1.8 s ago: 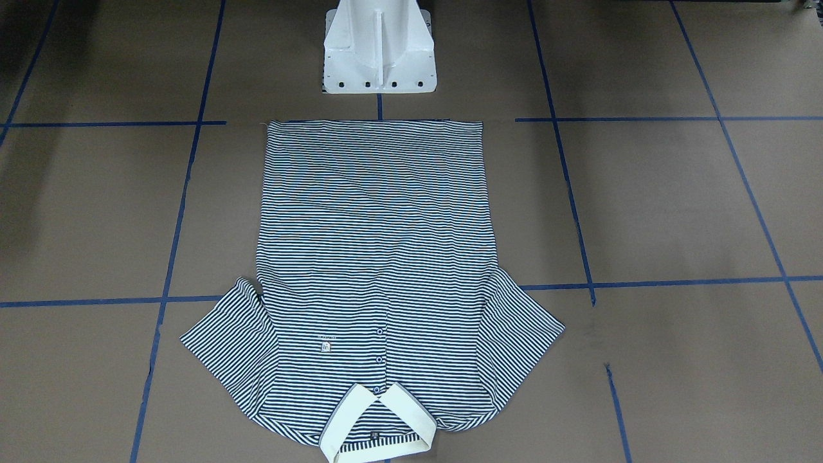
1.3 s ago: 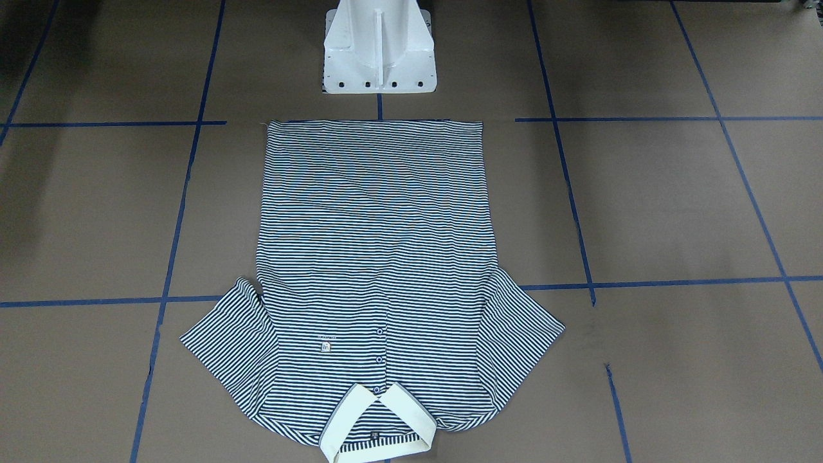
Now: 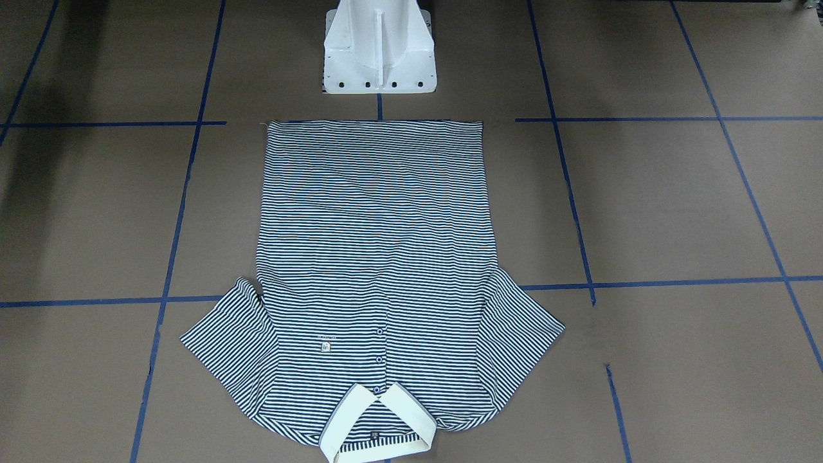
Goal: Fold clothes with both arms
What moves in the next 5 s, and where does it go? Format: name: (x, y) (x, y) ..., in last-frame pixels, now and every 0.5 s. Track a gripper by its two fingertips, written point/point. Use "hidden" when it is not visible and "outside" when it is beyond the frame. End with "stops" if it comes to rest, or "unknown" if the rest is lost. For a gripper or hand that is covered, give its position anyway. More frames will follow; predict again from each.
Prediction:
robot's left gripper: outside (816, 244)/(764, 214) (784, 249)/(735, 220) stops
robot's right gripper: outside (45, 308)/outside (181, 328)/(148, 329) (196, 340)/(168, 341) (202, 341)/(175, 342) (198, 343)/(183, 344) (217, 348)/(217, 348) (286, 341)/(286, 341) (327, 337)/(326, 337) (331, 337)/(328, 336) (339, 349)/(296, 342)

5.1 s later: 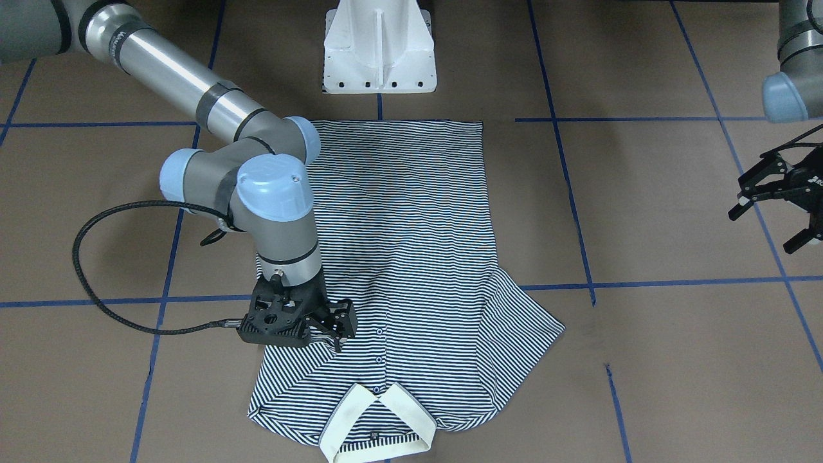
robot's left gripper: (783, 249)/(732, 219) (783, 249)/(731, 218) (783, 249)/(731, 218) (783, 249)/(731, 218) (783, 249)/(731, 218) (782, 250)/(730, 219) (780, 250)/(729, 219) (777, 251)/(726, 219) (743, 258)/(695, 230) (617, 285)/(588, 276) (578, 313)/(550, 308)
robot's right gripper: (338, 349)/(287, 344) (305, 348)/(262, 350) (273, 341)/(243, 342) (266, 338)/(243, 338) (260, 336)/(260, 336) (285, 314)/(285, 314) (306, 294)/(306, 294) (320, 271)/(297, 274) (290, 254)/(238, 262) (160, 294)/(99, 308) (111, 301)/(48, 318)

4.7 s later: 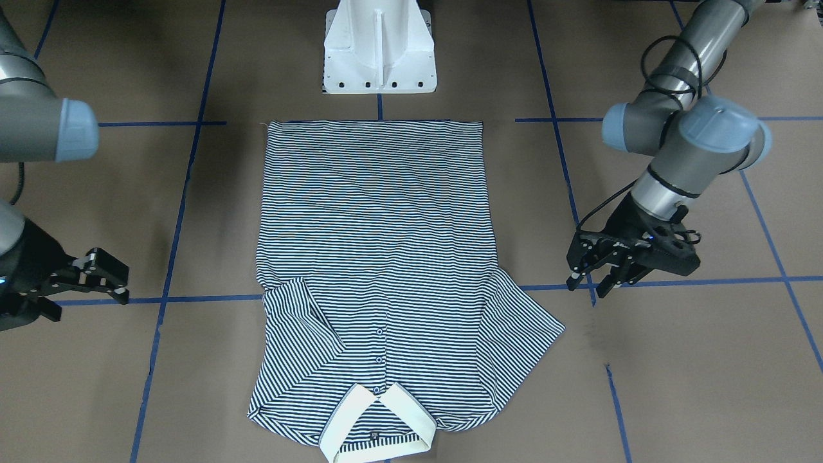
robot's left gripper: (599, 293)/(571, 286) (573, 325)/(544, 321) (571, 337)/(542, 334) (558, 336)/(549, 335) (536, 336)/(535, 336) (475, 338)/(474, 338) (440, 336)/(439, 336) (448, 325)/(407, 323) (471, 284)/(422, 274) (493, 215)/(450, 202) (499, 153)/(466, 146)
robot's right gripper: (129, 299)/(66, 315) (109, 301)/(46, 317) (107, 300)/(44, 316) (106, 300)/(43, 316) (106, 301)/(43, 317) (106, 301)/(43, 317) (107, 301)/(44, 317) (109, 300)/(46, 315) (183, 256)/(128, 261) (268, 165)/(225, 163) (280, 120)/(245, 115)

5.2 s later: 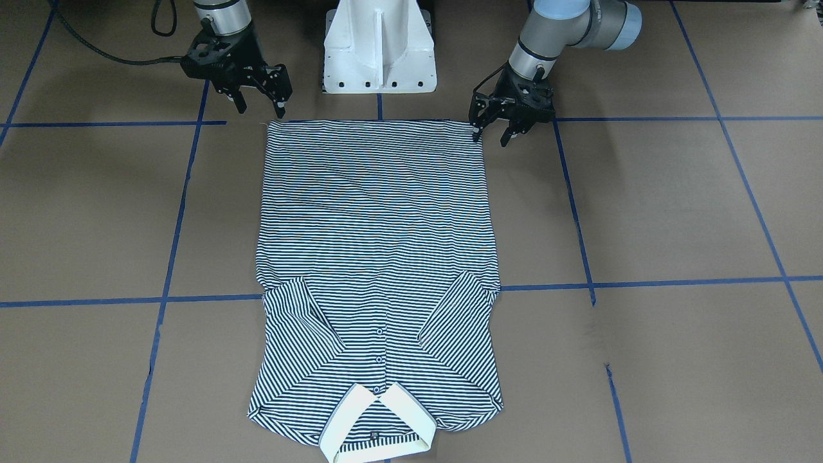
robot's left gripper: (500, 145)/(474, 141) (498, 137)/(475, 134) (488, 130)/(471, 128) (486, 129)/(471, 127) (484, 129)/(472, 127) (479, 127)/(474, 127) (477, 127)/(475, 126) (471, 125)/(470, 125) stops
robot's right gripper: (282, 117)/(246, 113) (282, 117)/(246, 113) (282, 118)/(246, 113) (282, 119)/(246, 114) (282, 118)/(246, 114) (283, 118)/(246, 114) (282, 121)/(245, 116) (279, 133)/(256, 129) (280, 136)/(259, 133) stops

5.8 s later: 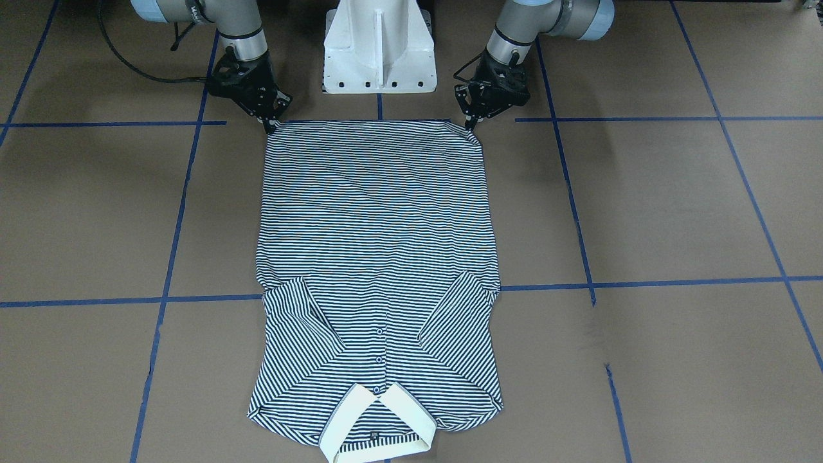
striped polo shirt: (377, 289) (374, 265) (371, 241) (368, 216) (371, 239) (373, 255) stops
robot's left gripper: (467, 129)/(467, 129) (467, 85)/(466, 85) (484, 0)/(483, 0) (488, 101)/(487, 101) (508, 213)/(507, 213) (507, 273)/(506, 273) (508, 291)/(507, 291) (512, 288)/(494, 284) (531, 245)/(486, 232) (518, 194)/(479, 185) (493, 185)/(474, 182)
robot's right gripper: (273, 133)/(273, 133) (264, 83)/(263, 83) (238, 16)/(238, 16) (236, 81)/(236, 81) (240, 194)/(240, 194) (252, 277)/(252, 277) (247, 302)/(247, 302) (248, 307)/(233, 305) (218, 302)/(165, 304) (201, 294)/(145, 299) (200, 294)/(144, 298)

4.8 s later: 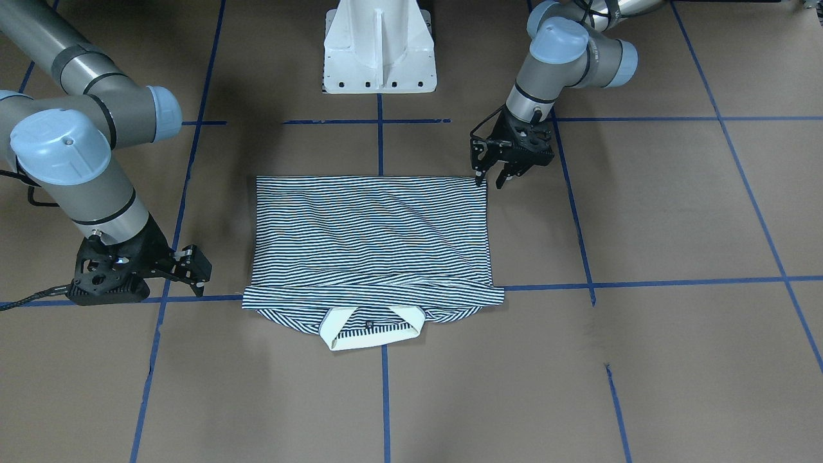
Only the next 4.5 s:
striped polo shirt: (373, 255) (373, 255) (375, 256) (378, 257) (394, 268) (437, 300) (467, 321) (470, 322) stops
robot's left gripper: (497, 187)/(477, 184) (489, 183)/(470, 180) (478, 181)/(474, 180) (477, 182)/(477, 182) (526, 229)/(525, 229) (569, 329)/(569, 329) (617, 390)/(610, 389) (628, 377)/(582, 368) (632, 365)/(577, 353) (628, 364)/(574, 352)
robot's right gripper: (200, 294)/(144, 298) (199, 294)/(143, 298) (199, 294)/(143, 298) (199, 294)/(143, 298) (199, 294)/(143, 298) (200, 294)/(144, 297) (210, 293)/(156, 295) (303, 292)/(258, 284) (372, 314)/(340, 304) (381, 316)/(355, 308)

